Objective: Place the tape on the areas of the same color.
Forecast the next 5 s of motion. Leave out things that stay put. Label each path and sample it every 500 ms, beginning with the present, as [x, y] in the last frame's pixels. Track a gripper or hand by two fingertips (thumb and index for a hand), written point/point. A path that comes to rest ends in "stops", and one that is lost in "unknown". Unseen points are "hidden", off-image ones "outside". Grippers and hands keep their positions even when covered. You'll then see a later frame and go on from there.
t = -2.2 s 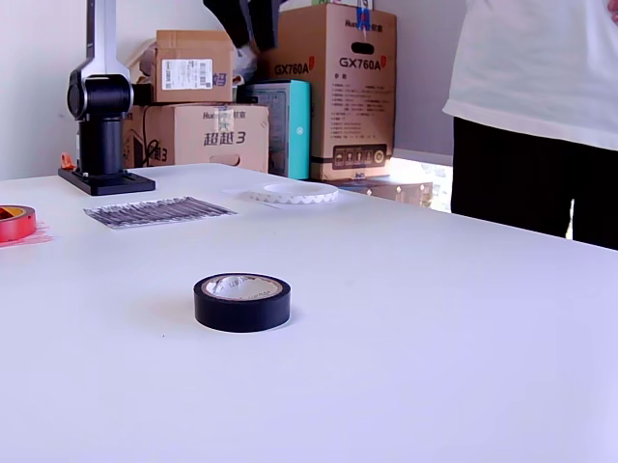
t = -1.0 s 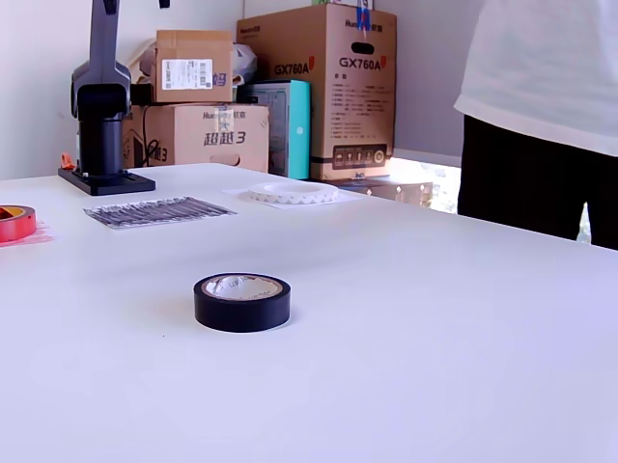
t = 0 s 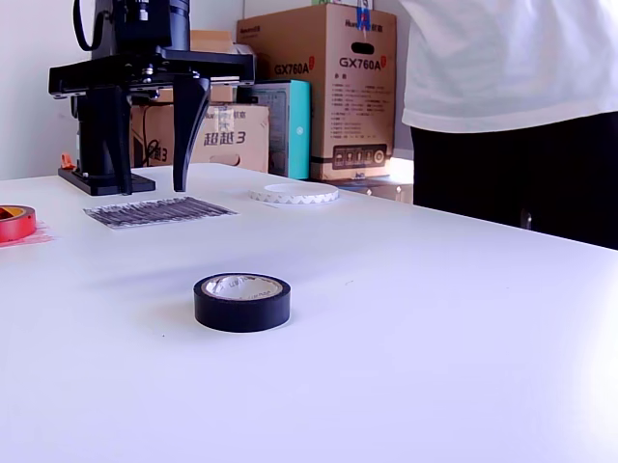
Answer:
black tape roll: [242, 303] [242, 303] [242, 303] [242, 303] [242, 303] [242, 303] [237, 302] [231, 300] [256, 292] [300, 279] [344, 224]
black robot gripper: [127, 194]/[180, 191] [145, 237]/[199, 234] [151, 254]/[206, 250] [157, 270]/[214, 266] [170, 274]/[227, 269] [179, 268]/[237, 260] [167, 286]/[225, 281] [170, 297]/[208, 294] [207, 289]/[230, 287] [256, 279]/[279, 275] [310, 226]/[330, 222]
hand on the left: outside outside outside outside outside [313, 161]/[249, 193] [270, 198]/[193, 213] [229, 180]/[175, 199] [214, 173]/[169, 188] [227, 164]/[186, 170] [243, 167]/[189, 186]

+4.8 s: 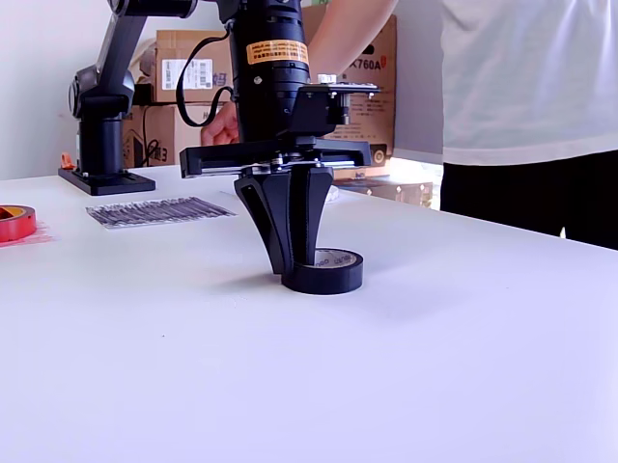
black tape roll: [323, 271] [337, 172] [290, 95] [238, 67] [192, 73] [175, 110] [159, 136] [154, 156] [152, 172] [150, 187] [149, 190]
black robot gripper: [281, 273]/[305, 269] [307, 172]/[325, 169] [261, 93]/[278, 91] [215, 64]/[230, 62] [172, 70]/[185, 68] [153, 108]/[166, 106] [137, 134]/[150, 132] [132, 154]/[144, 152] [130, 169]/[143, 167] [128, 183]/[142, 181] [127, 186]/[141, 184]
hand on the left: [241, 152]/[205, 157] [255, 160]/[200, 186] [276, 136]/[235, 164] outside [437, 162]/[440, 174] [445, 166]/[450, 176] [438, 164]/[447, 177] [436, 166]/[447, 178] [447, 162]/[455, 172] [457, 159]/[463, 167] [457, 161]/[464, 170]

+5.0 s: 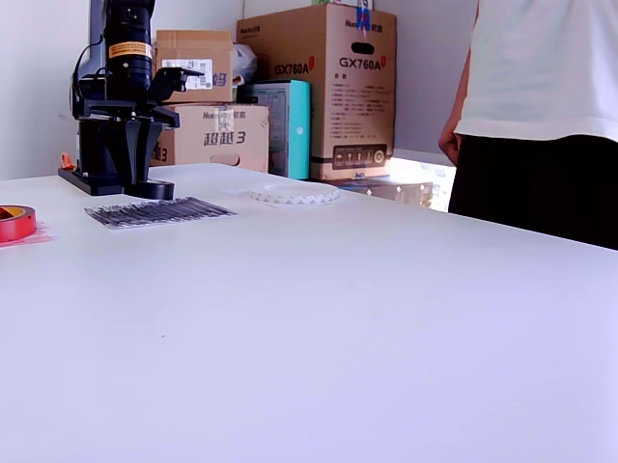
black tape roll: [149, 190] [148, 205] stops
black robot gripper: [127, 186]/[141, 184] [124, 185]/[144, 184] outside outside outside outside [151, 18]/[156, 16] [153, 34]/[159, 32] [155, 49]/[161, 47] [157, 62]/[163, 59] [159, 70]/[165, 66]
hand on the left: [457, 161]/[464, 170] [454, 162]/[463, 173] [458, 166]/[469, 174] [462, 170]/[475, 175] [468, 147]/[480, 152] [408, 138]/[420, 149] outside outside outside [329, 144]/[340, 148] [324, 101]/[319, 101]
hand on the right: outside outside outside outside [600, 26]/[607, 45] outside outside outside outside [580, 182]/[585, 202] outside

